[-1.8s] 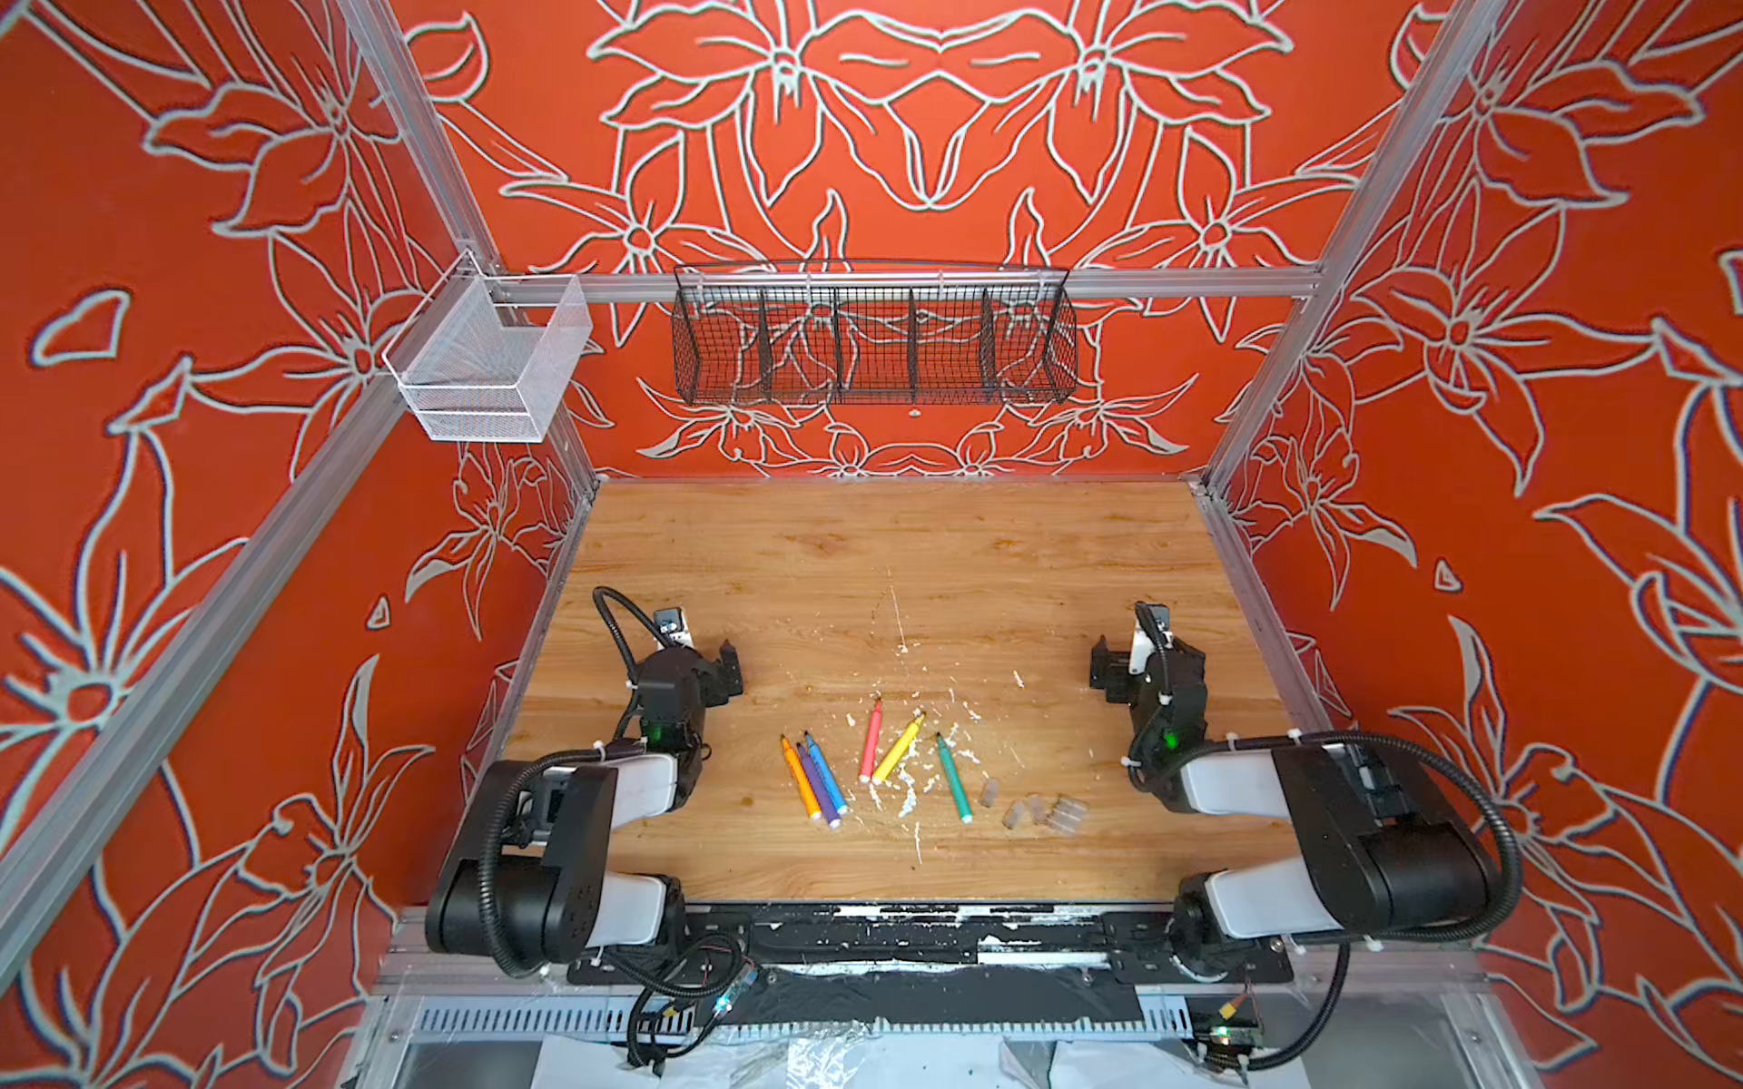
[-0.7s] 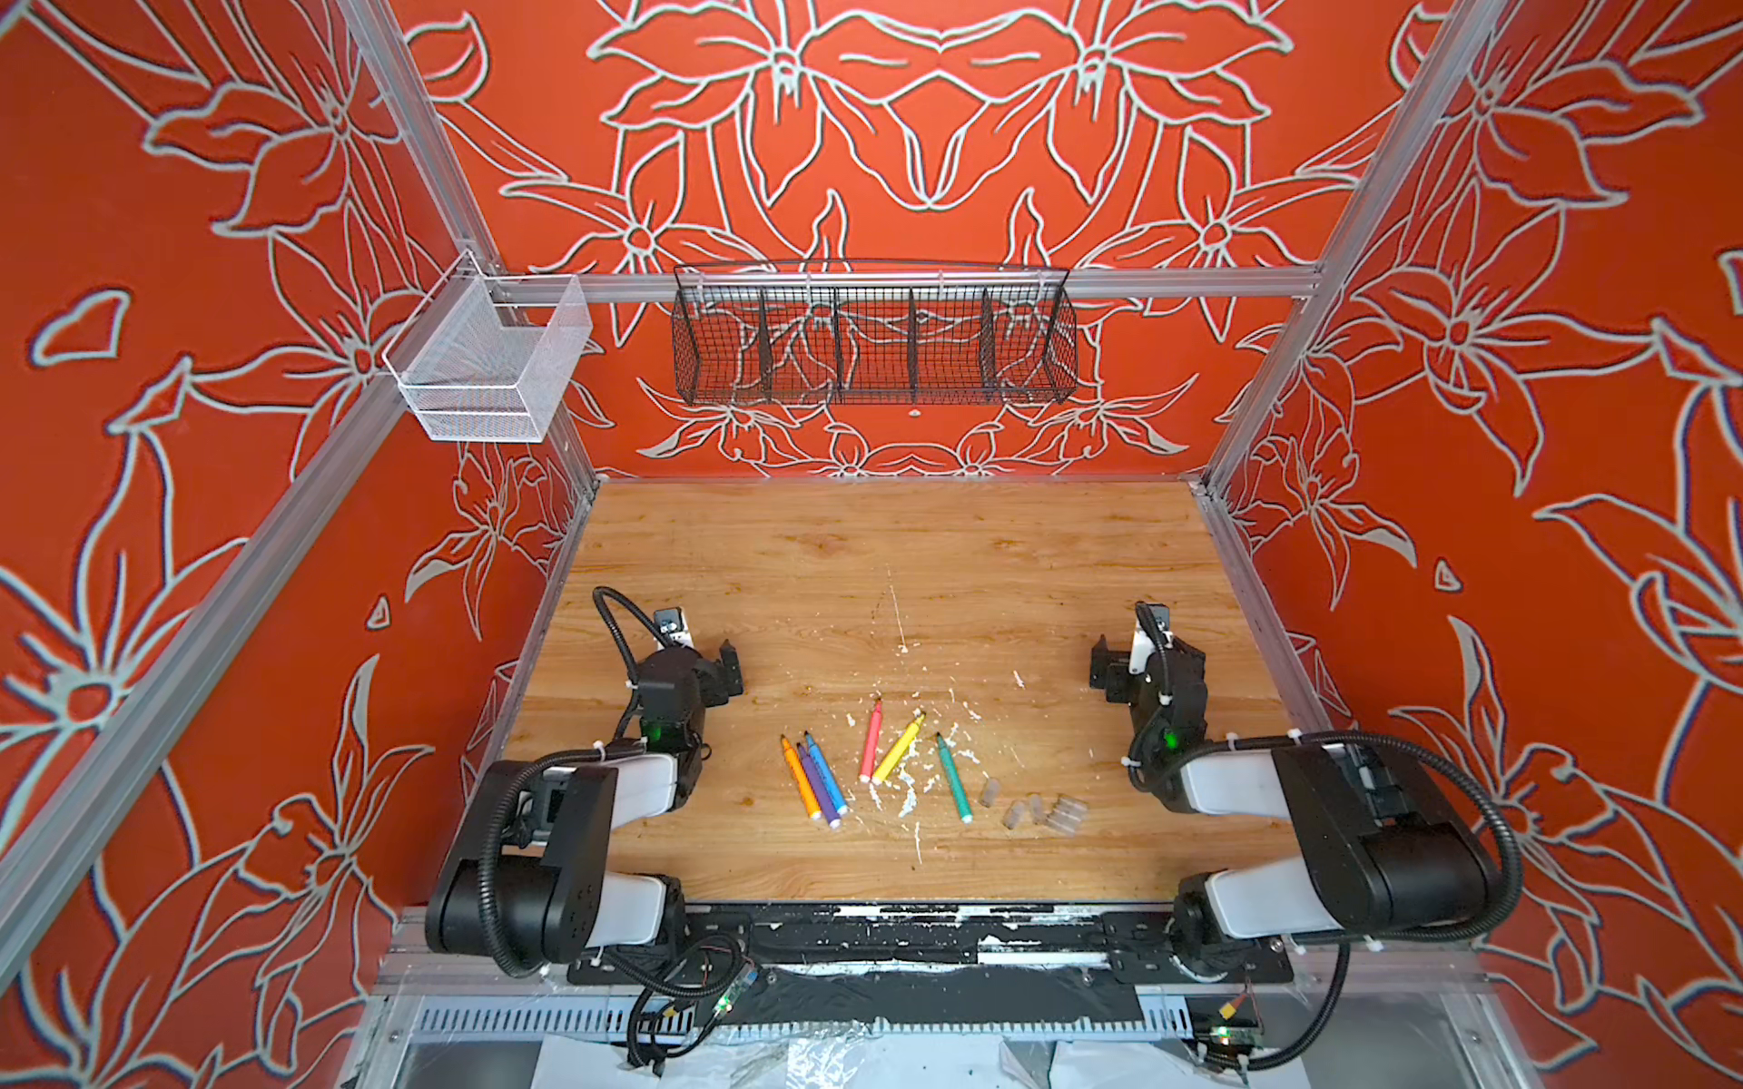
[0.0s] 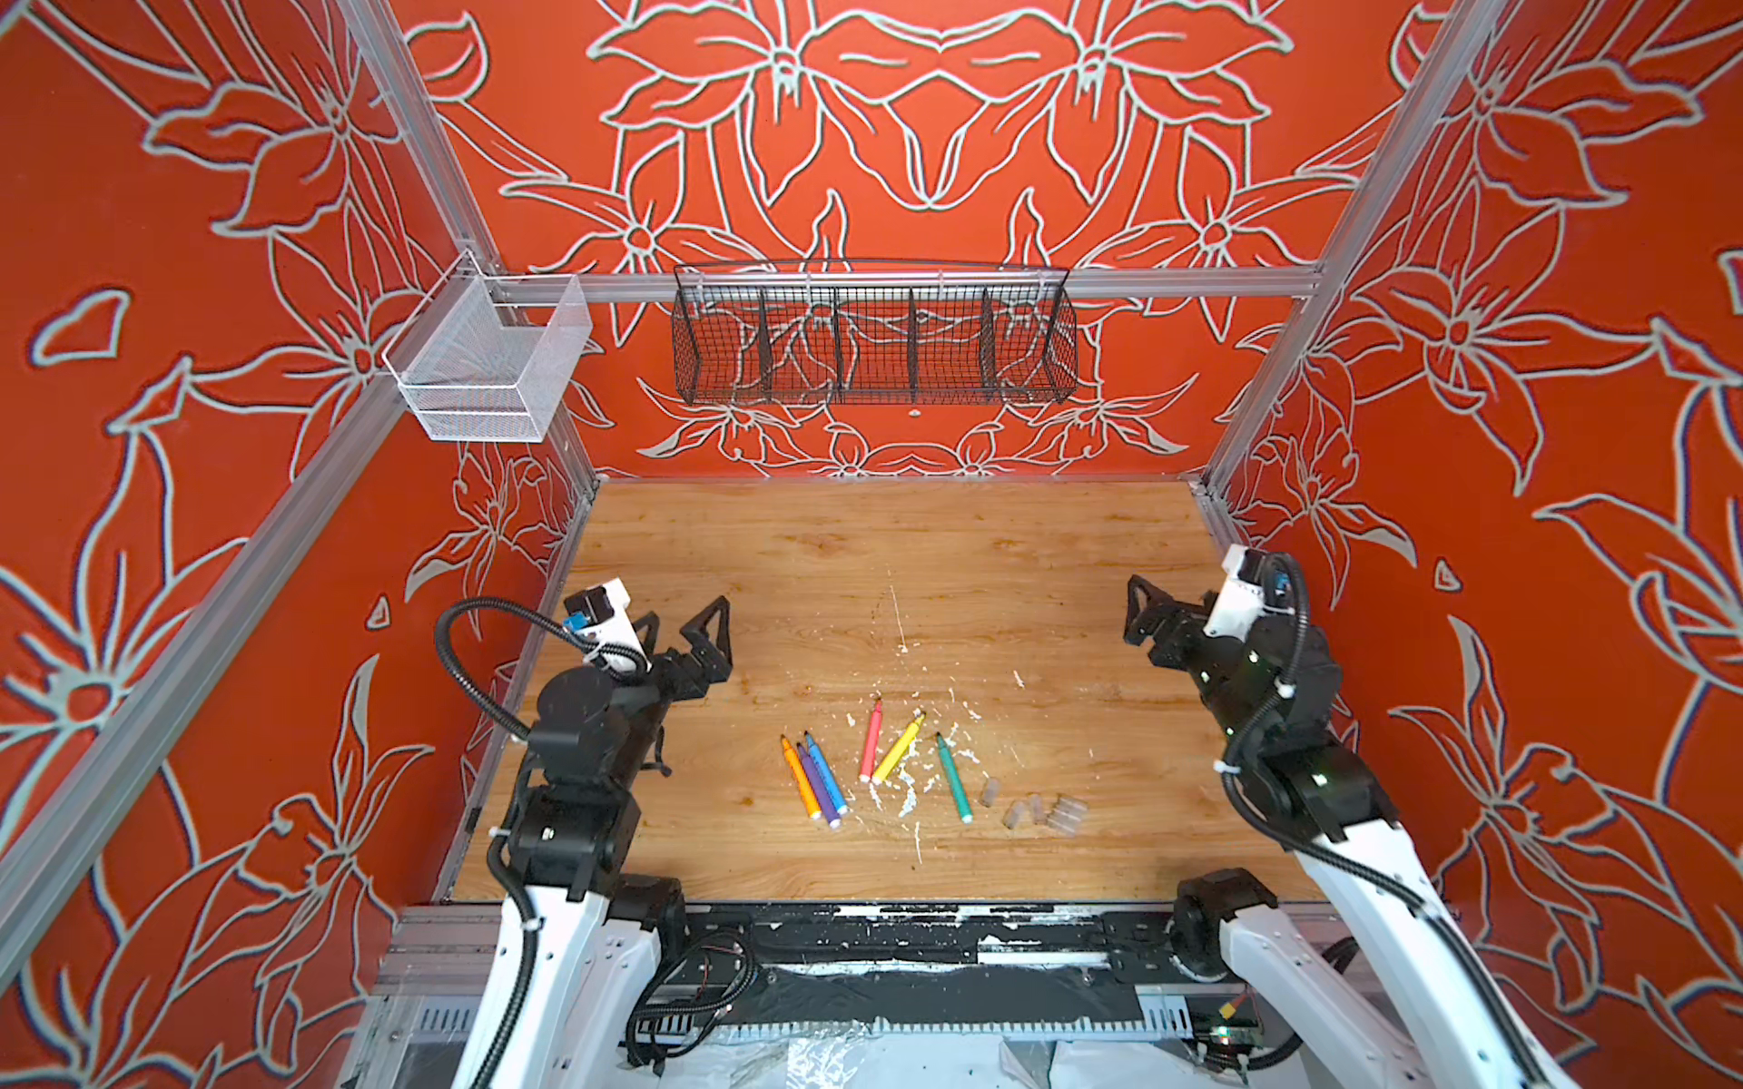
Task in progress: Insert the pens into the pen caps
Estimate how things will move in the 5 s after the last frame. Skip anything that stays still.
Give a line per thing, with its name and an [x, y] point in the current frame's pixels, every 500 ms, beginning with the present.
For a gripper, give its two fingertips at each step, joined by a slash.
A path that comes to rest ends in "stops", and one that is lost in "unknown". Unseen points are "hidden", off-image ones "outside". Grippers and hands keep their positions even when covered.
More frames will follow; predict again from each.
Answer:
green pen: [953, 779] [953, 779] [953, 779] [953, 779] hidden hidden hidden hidden hidden hidden [984, 750]
left gripper: [654, 613]/[724, 599] [677, 650]/[726, 651] [745, 701]/[774, 715] [886, 761]/[910, 777] [954, 781]/[988, 784] [946, 787]/[976, 783] [949, 784]/[968, 779] [954, 770]/[971, 769] [964, 765]/[980, 768] stops
right gripper: [1133, 577]/[1204, 594] [1115, 641]/[1155, 629] [1103, 682]/[1121, 652] [1103, 682]/[1118, 652] [1103, 683]/[1117, 653] [1103, 683]/[1117, 653] [1097, 683]/[1114, 658] [1068, 681]/[1100, 680] [1020, 704]/[1047, 700] [985, 727]/[1003, 713] [975, 732]/[991, 719]

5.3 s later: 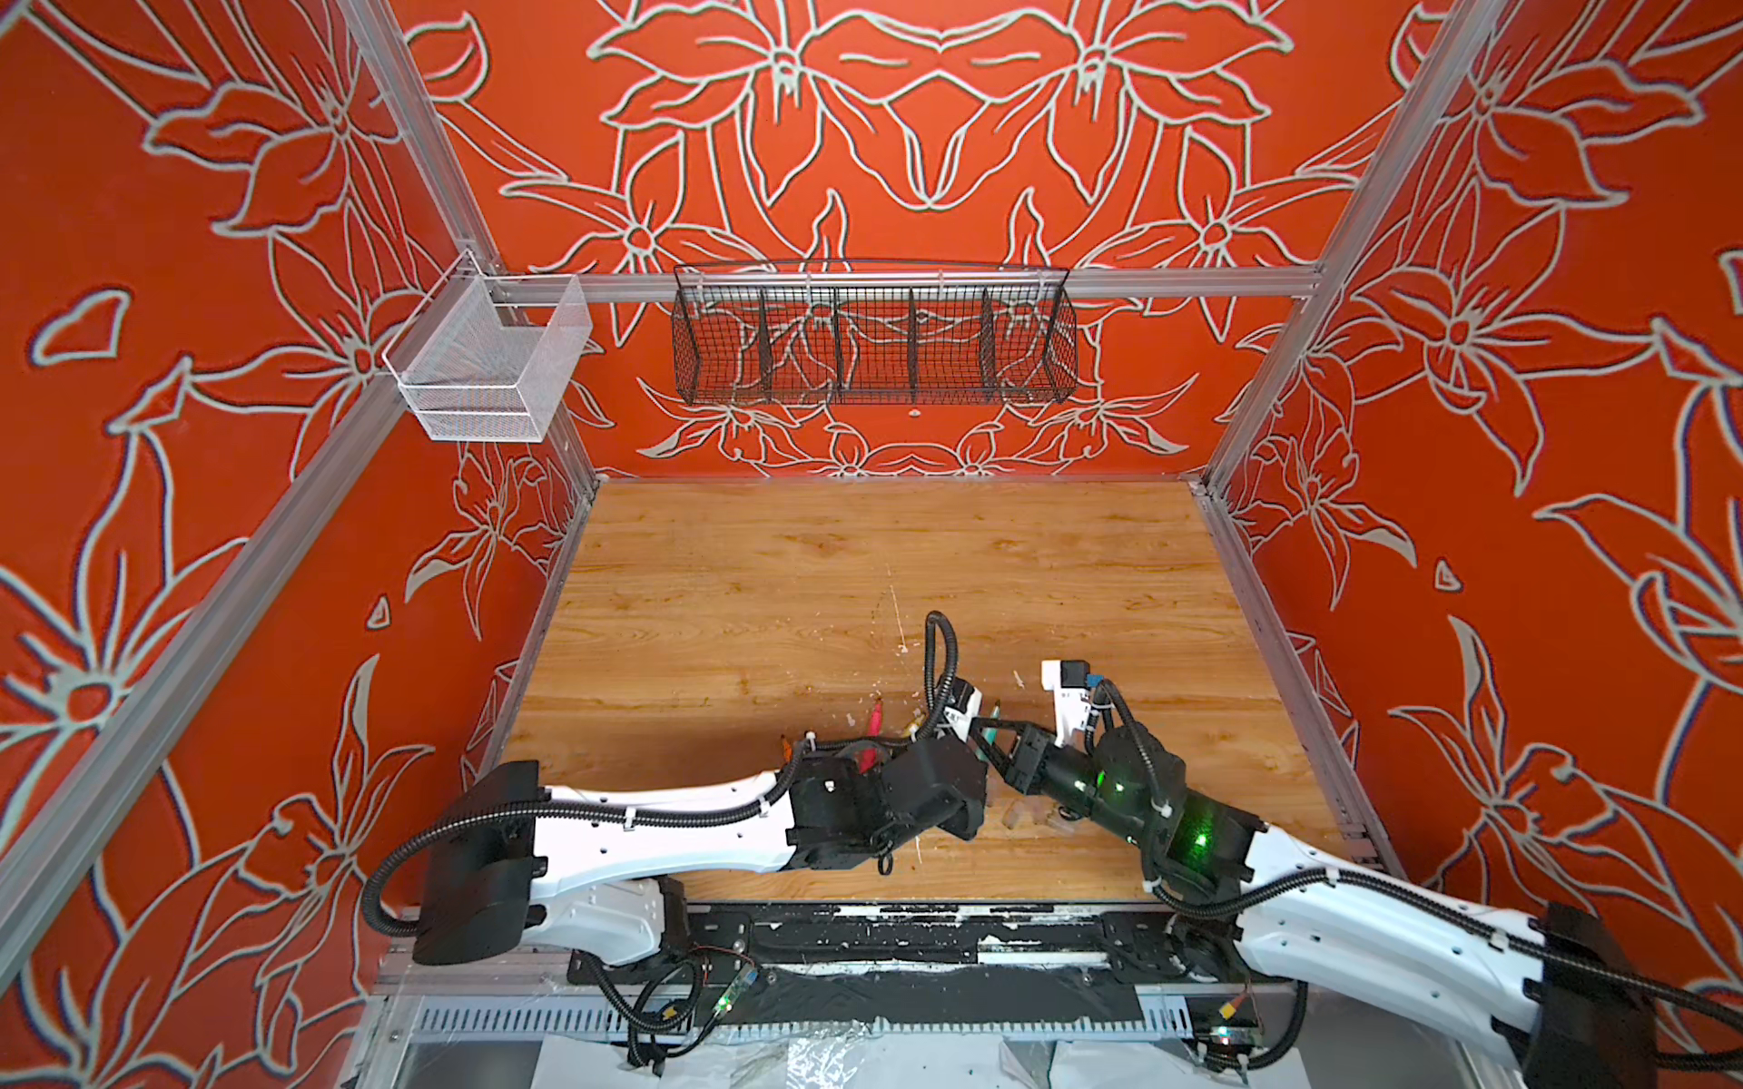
green pen: [980, 749] [983, 749] hidden [917, 692] [900, 701] [883, 709] [880, 711] [880, 711] [886, 714] [907, 729] [933, 735]
clear pen cap: [1035, 809] [1035, 809] [1035, 809] [1035, 809] hidden hidden hidden hidden hidden hidden [1021, 679]
left gripper: [967, 760]/[983, 765] [973, 758]/[989, 764] [952, 736]/[969, 742] [906, 708]/[925, 714] [889, 717]/[909, 722] [872, 725]/[894, 731] [869, 727]/[890, 732] [869, 727]/[891, 732] [875, 730]/[898, 736] [896, 743]/[924, 751] [920, 751]/[953, 762]
right gripper: [972, 732]/[986, 719] [978, 736]/[992, 723] [996, 736]/[1014, 725] [1016, 744]/[1042, 738] [1016, 773]/[1045, 766] [1016, 803]/[1048, 795] [1019, 811]/[1047, 803] [1022, 814]/[1045, 806] [1023, 807]/[1042, 799] [1021, 761]/[1037, 752] [1015, 685]/[1026, 676]

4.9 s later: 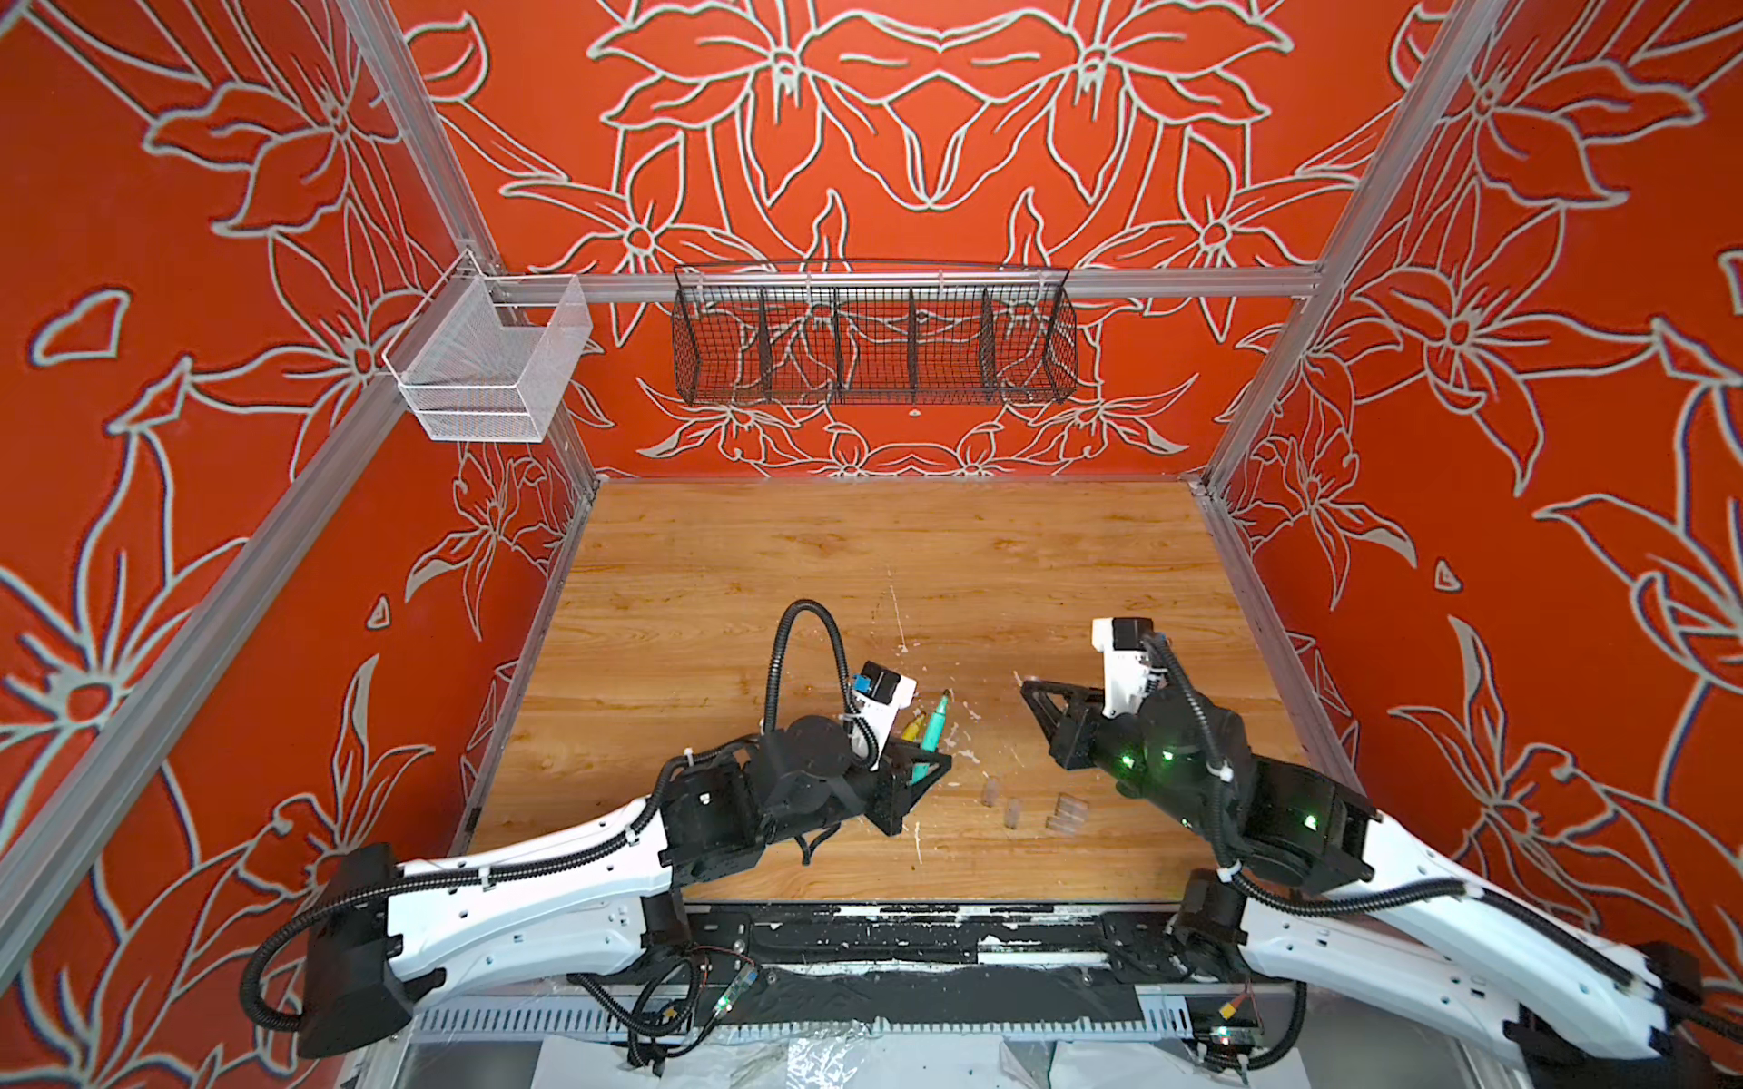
green pen: [931, 735] [941, 735] [948, 735] [948, 732] [948, 728] [948, 721] [946, 717] [940, 711] [920, 661] [897, 608] [899, 643]
clear pen cap: [1027, 683] [996, 662] [973, 650] [968, 659] [963, 668] [961, 668] [961, 667] [956, 662] [932, 612] [902, 560] [908, 597]
left gripper: [918, 751]/[950, 762] [929, 750]/[964, 761] [937, 749]/[972, 760] [937, 746]/[972, 756] [937, 742]/[972, 751] [937, 732]/[974, 741] [935, 728]/[971, 736] [929, 722]/[964, 733] [910, 671]/[947, 680] [887, 617]/[925, 623] [888, 654]/[925, 660]
right gripper: [1021, 689]/[1032, 681] [989, 668]/[1001, 659] [965, 655]/[979, 647] [961, 663]/[975, 655] [957, 672]/[971, 664] [956, 673]/[970, 663] [956, 671]/[970, 662] [949, 667]/[964, 658] [916, 704]/[934, 694] [903, 747]/[924, 732] [936, 725]/[962, 705]

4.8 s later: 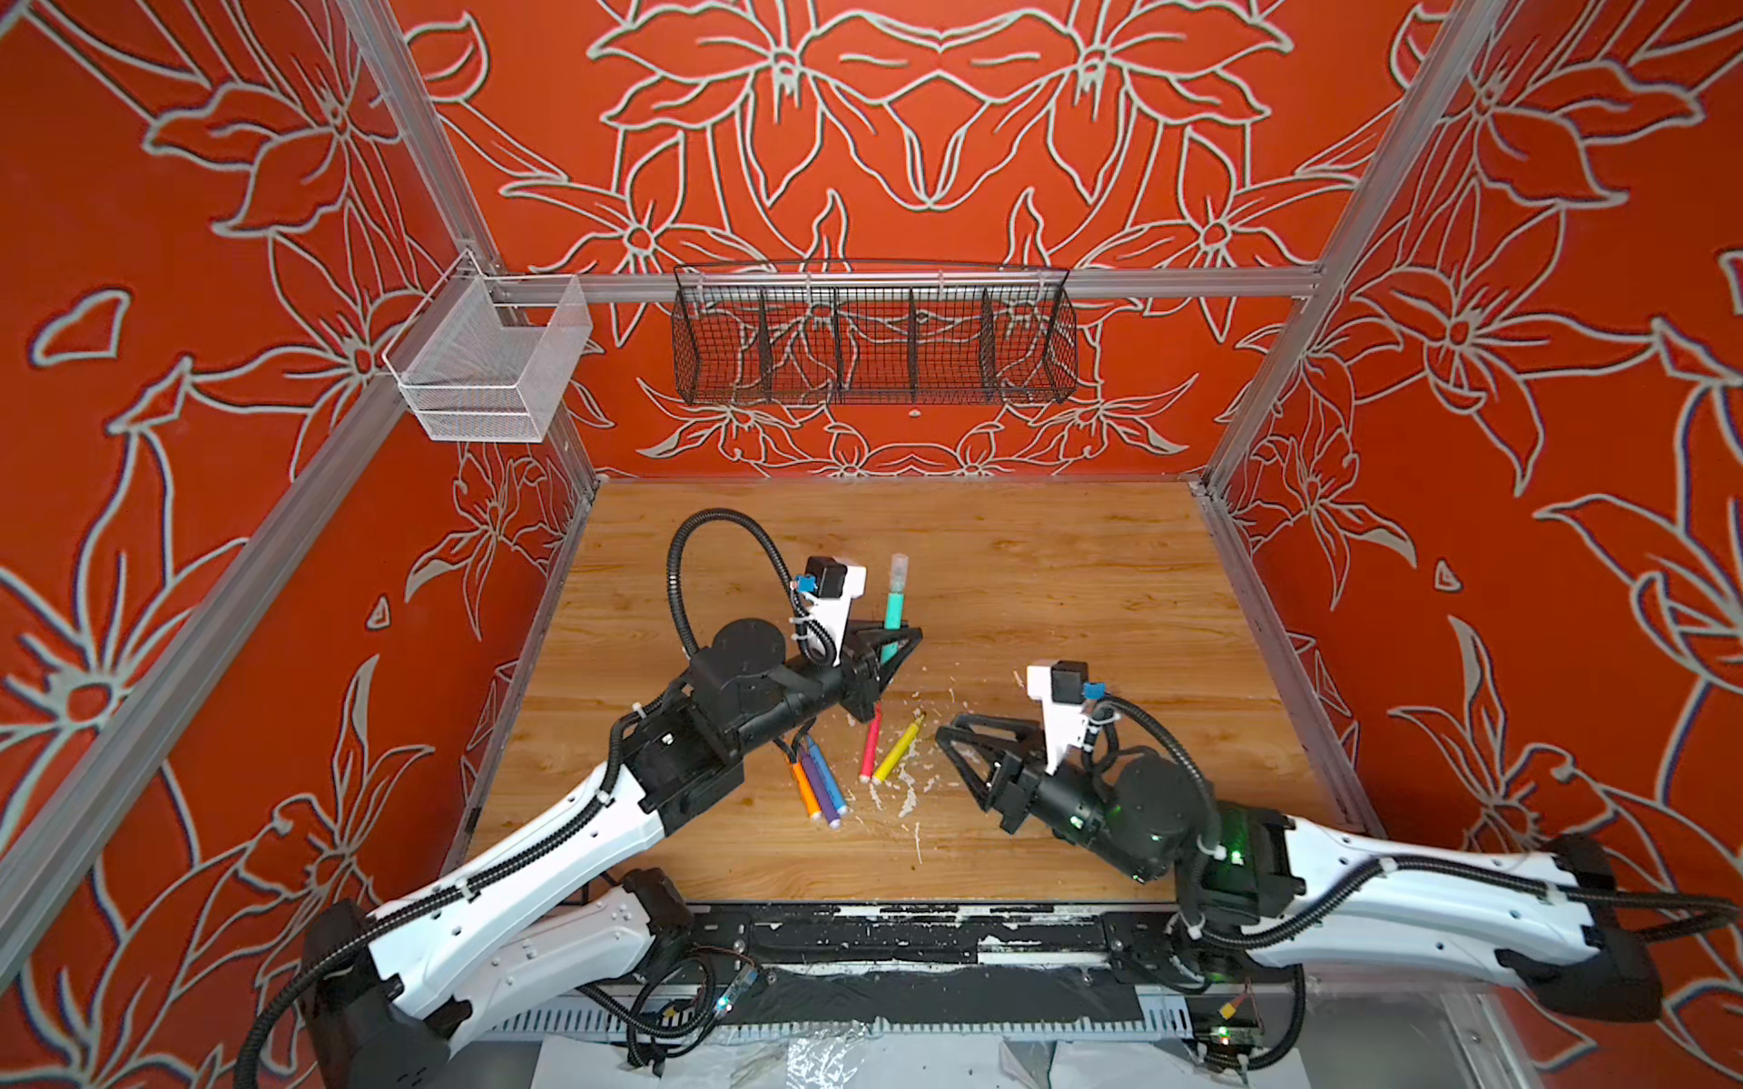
green pen: [893, 618] [907, 680] [917, 729] [907, 718] [896, 708] [894, 701] [816, 646] hidden hidden hidden [746, 708]
clear pen cap: [899, 572] [923, 634] [941, 683] [927, 671] [912, 659] [909, 656] [816, 606] hidden hidden hidden [744, 686]
left gripper: [882, 629]/[920, 634] [896, 691]/[933, 698] [906, 740]/[941, 748] [894, 729]/[928, 739] [882, 719]/[915, 730] [878, 710]/[913, 720] [807, 656]/[835, 658] [741, 713]/[763, 713] [735, 716]/[771, 716] [806, 724]/[840, 730] [871, 735]/[906, 747]
right gripper: [937, 735]/[961, 716] [934, 711]/[963, 689] [928, 688]/[960, 666] [915, 671]/[939, 653] [901, 653]/[918, 640] [906, 652]/[923, 638] [925, 671]/[962, 660] [931, 702]/[959, 694] [942, 711]/[970, 702] [953, 682]/[982, 681] [971, 655]/[1001, 662]

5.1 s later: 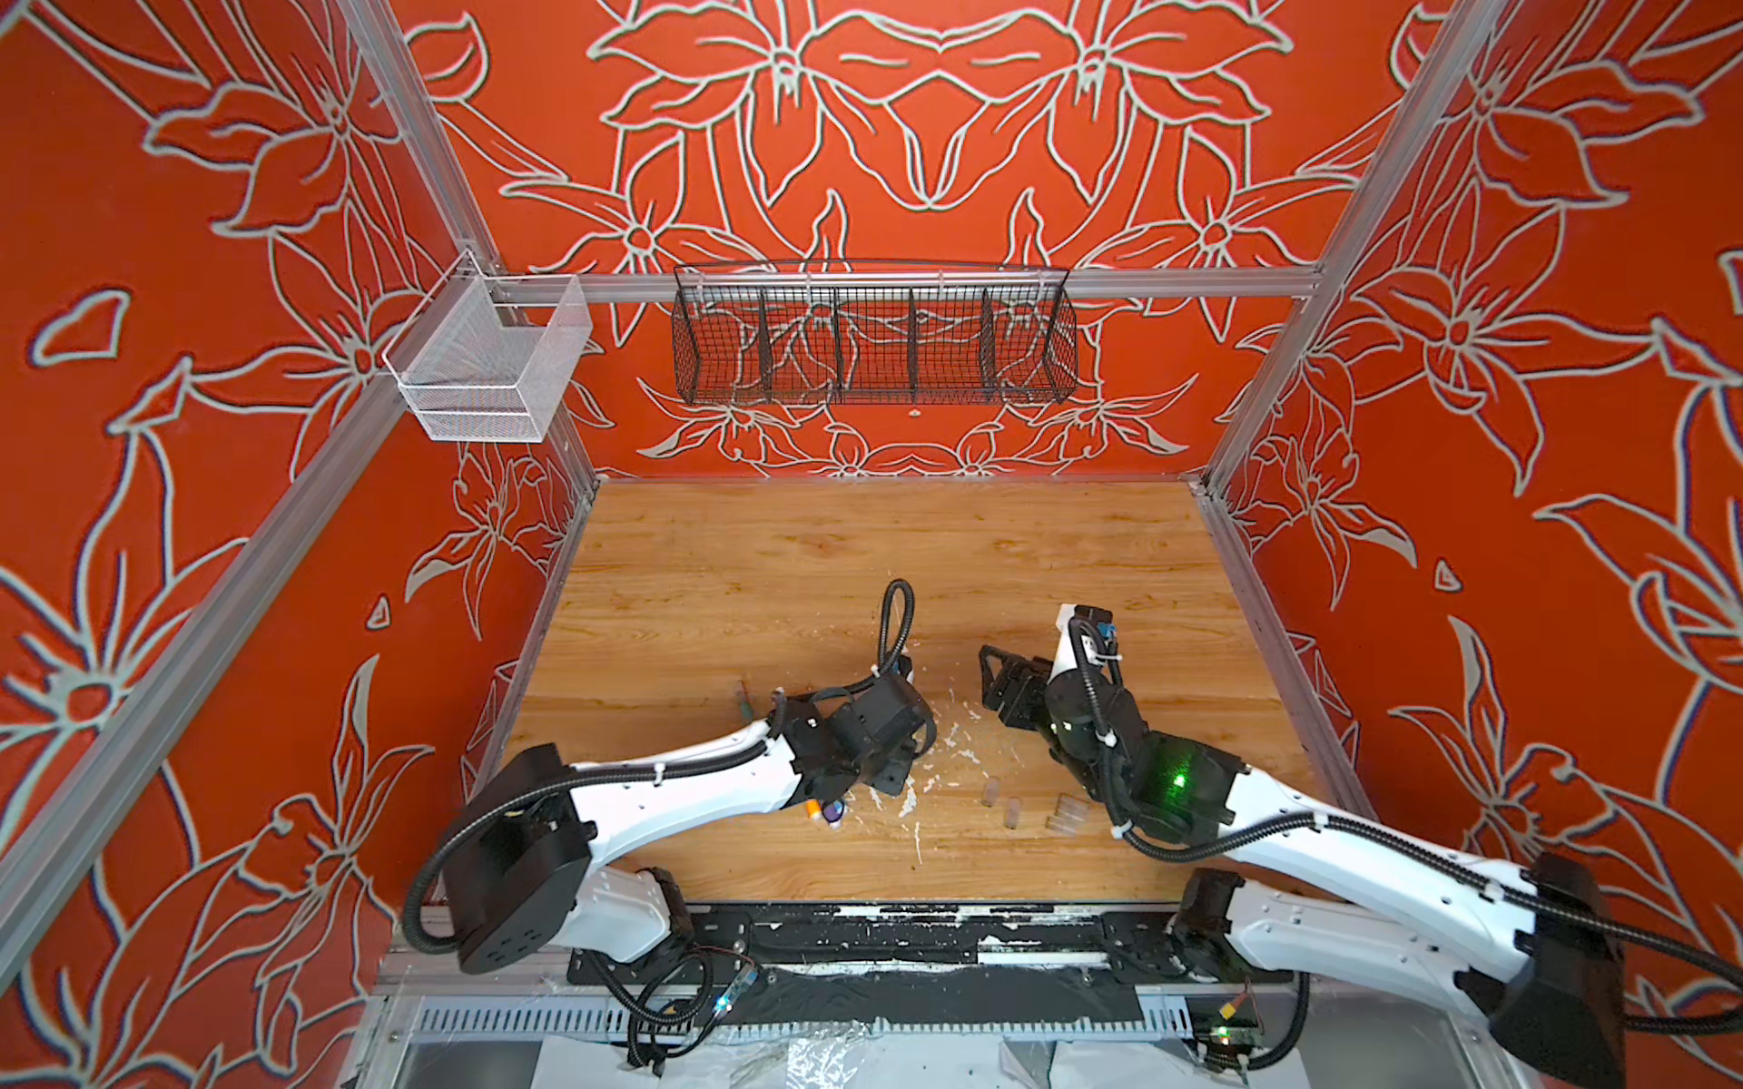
yellow pen: hidden hidden hidden hidden [919, 694] [918, 694] [908, 689] [882, 675] [873, 675] stops
left gripper: [880, 741]/[915, 754] [880, 749]/[910, 765] [885, 751]/[901, 762] [897, 722]/[915, 732] [903, 706]/[922, 714] [901, 708]/[922, 716] [893, 703]/[915, 711] [871, 691]/[895, 697] stops
right gripper: [980, 651]/[1010, 659] [994, 664]/[1024, 670] [994, 667]/[1024, 672] [951, 686]/[978, 679] [920, 692]/[945, 679] [913, 683]/[937, 671] [927, 699]/[951, 685] [958, 738]/[987, 725] [966, 764]/[997, 752] [969, 786]/[1001, 777] [973, 797]/[999, 787]

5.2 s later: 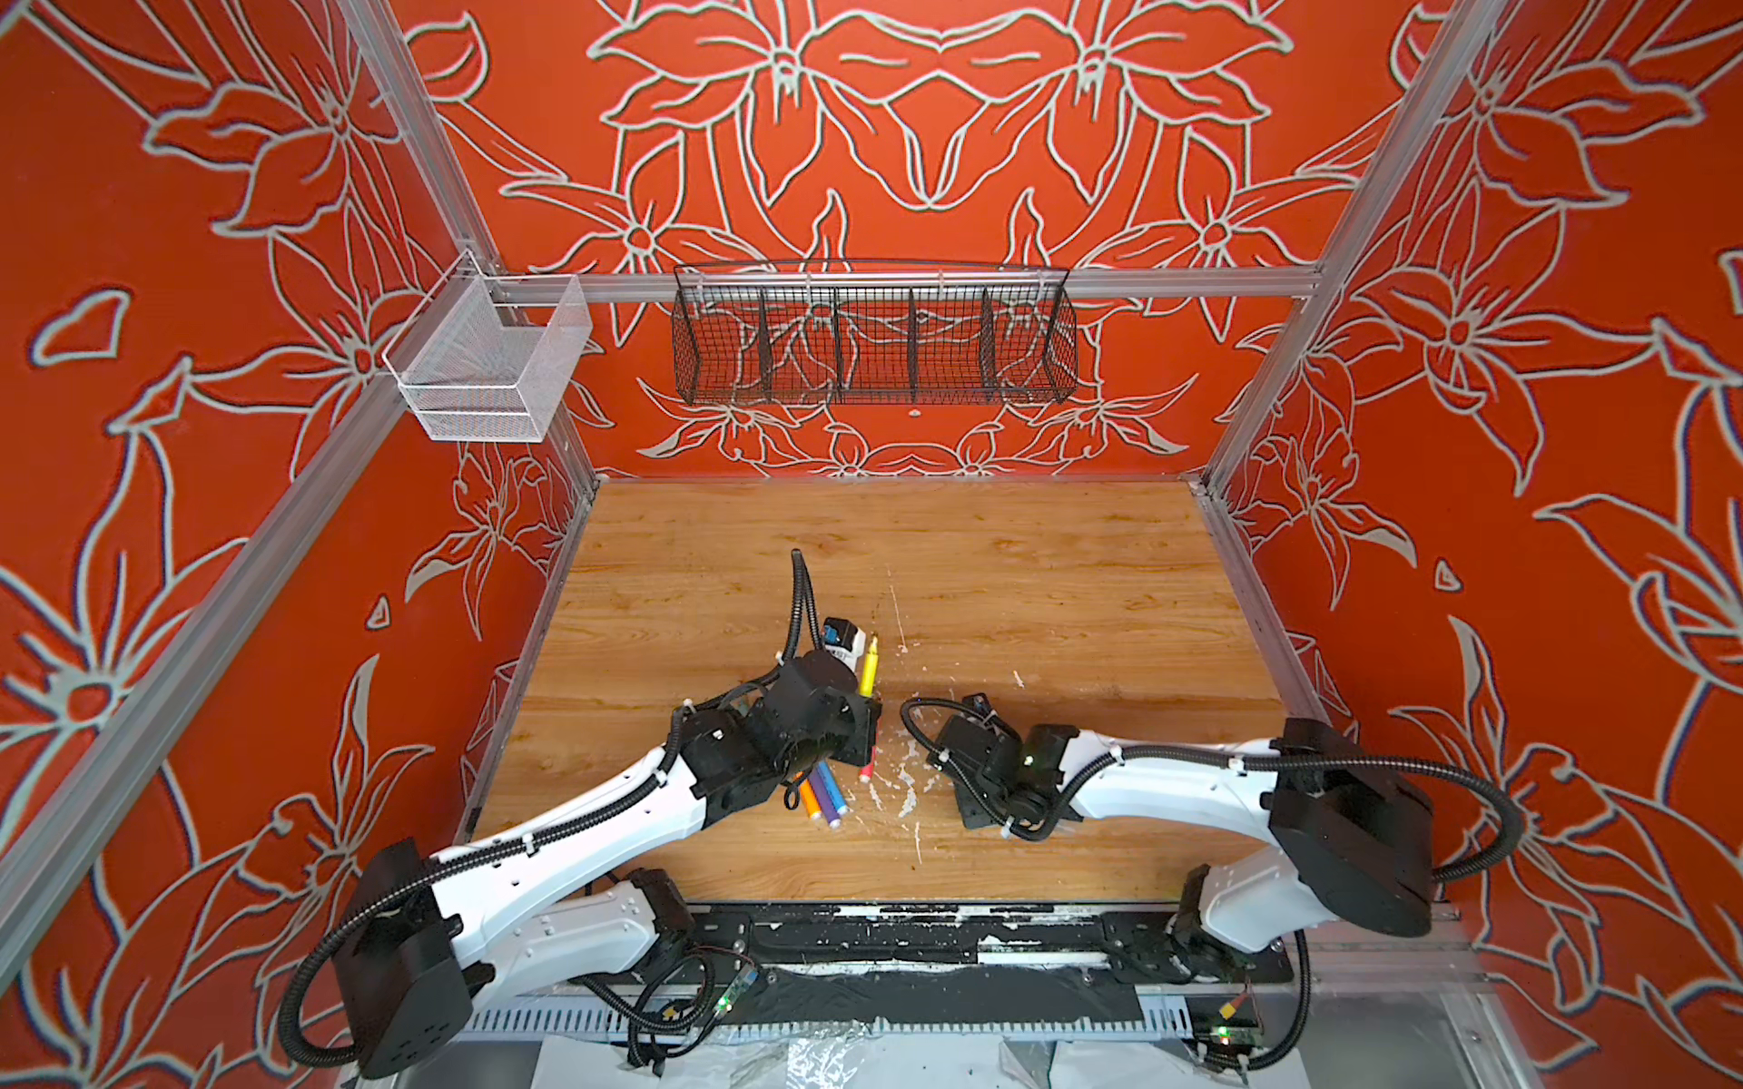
yellow pen: [866, 681] [869, 683] [884, 690] [906, 700] [915, 705] stops
clear pen cap: hidden hidden hidden [979, 660] [946, 636] [936, 632] [936, 631] [931, 644] [931, 655] stops
left gripper: [858, 697]/[882, 702] [861, 700]/[885, 708] [873, 710]/[900, 718] [895, 722]/[926, 730] [904, 727]/[937, 735] stops
right gripper: [975, 798]/[997, 787] [978, 798]/[997, 787] [977, 750]/[993, 740] [974, 666]/[986, 658] [938, 641]/[953, 633] [928, 638]/[944, 629] [928, 636]/[943, 628] [923, 648]/[938, 640] [924, 658]/[939, 650] stops

